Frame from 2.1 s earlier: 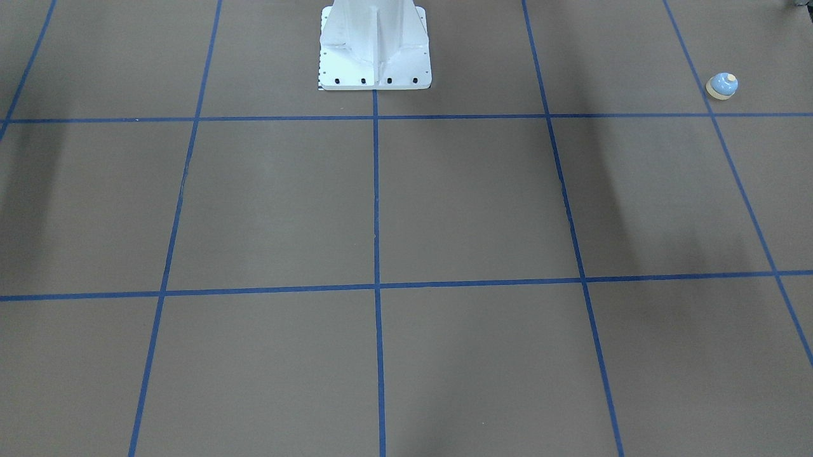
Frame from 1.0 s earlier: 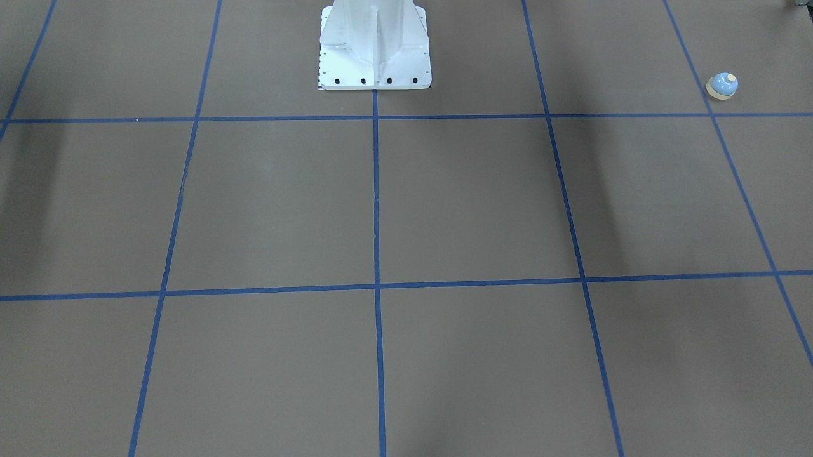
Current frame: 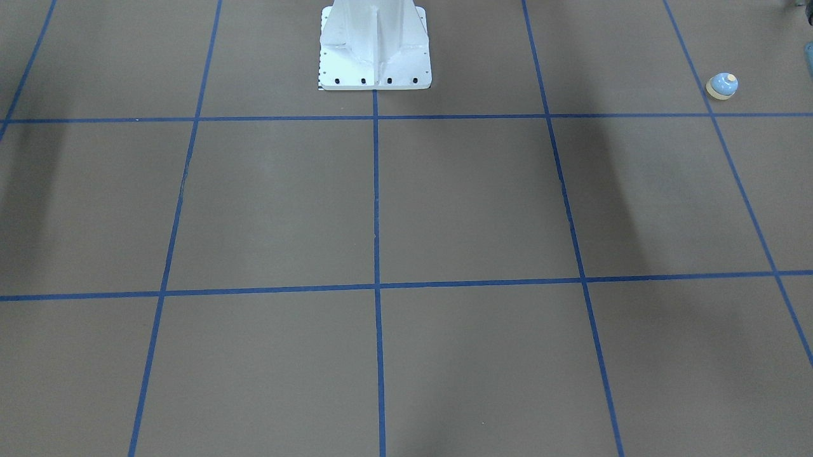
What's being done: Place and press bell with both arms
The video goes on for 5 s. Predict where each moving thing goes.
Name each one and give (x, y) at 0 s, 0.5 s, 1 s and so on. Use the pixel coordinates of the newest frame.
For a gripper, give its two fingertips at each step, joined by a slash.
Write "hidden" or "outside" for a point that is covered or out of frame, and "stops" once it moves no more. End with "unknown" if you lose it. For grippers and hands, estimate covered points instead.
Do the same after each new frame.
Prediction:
robot's left gripper: outside (797, 193)/(751, 176) (759, 145)/(723, 132) (753, 101)/(719, 91) (738, 91)/(703, 86) (744, 82)/(709, 77) (741, 81)/(706, 76) (739, 81)/(704, 75) (737, 81)/(703, 75) stops

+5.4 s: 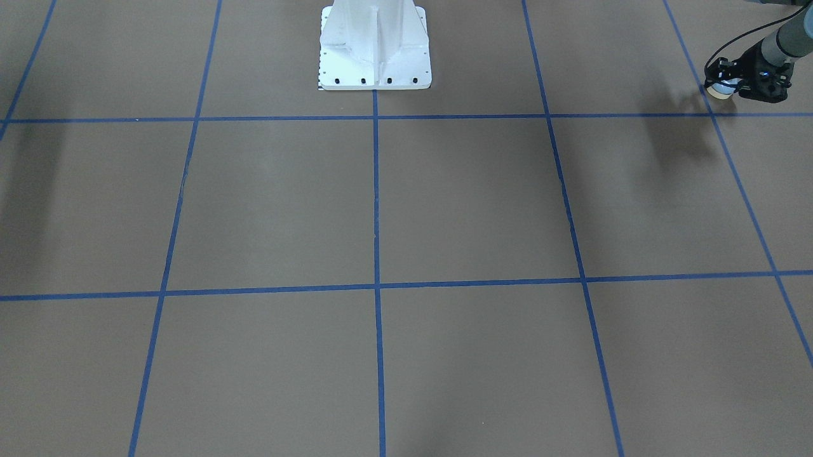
small blue bell: (722, 85) (709, 86) (694, 89) (645, 124) (597, 158) (564, 182) hidden hidden hidden hidden (372, 225)
robot's left gripper: (730, 81)/(705, 76) (714, 78)/(691, 71) (694, 93)/(671, 85) (658, 124)/(632, 117) (615, 158)/(586, 151) (551, 189)/(520, 182) (452, 209)/(420, 205) (406, 215)/(375, 213) (392, 215)/(362, 214) (391, 219)/(361, 218) (394, 218)/(352, 216)

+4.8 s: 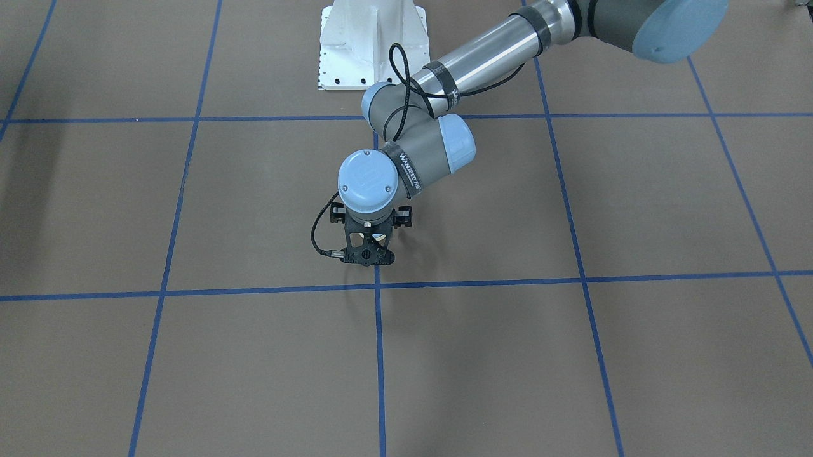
robot's left gripper: (395, 219)/(355, 217) (393, 218)/(348, 215) (445, 206)/(398, 196) (572, 181)/(528, 163) (689, 177)/(639, 159) (803, 164)/(749, 155) outside outside outside stops
robot's right gripper: outside outside outside outside outside outside outside (99, 213)/(38, 233) (244, 201)/(191, 215) (329, 198)/(282, 205) (350, 206)/(344, 207)

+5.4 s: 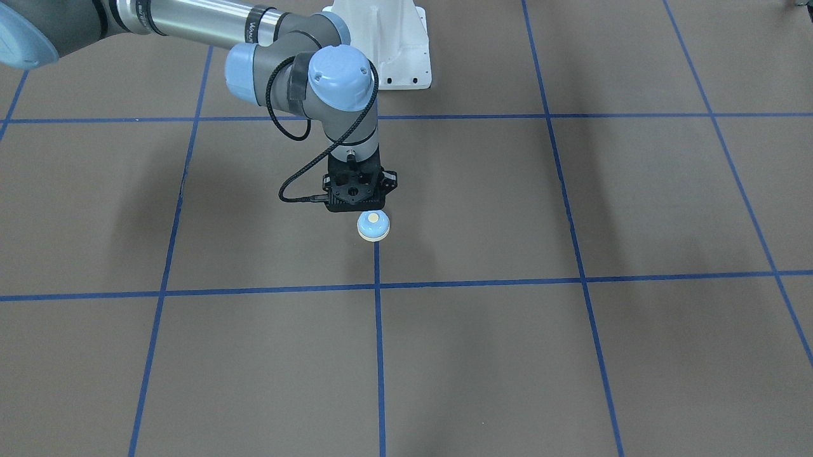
robot's right gripper: (364, 211)/(364, 211) (371, 219)/(371, 219) (371, 220)/(371, 220) (373, 220)/(373, 220) (378, 217)/(378, 217) (362, 224)/(358, 224) (292, 238)/(242, 244) (112, 259)/(49, 272) outside outside outside

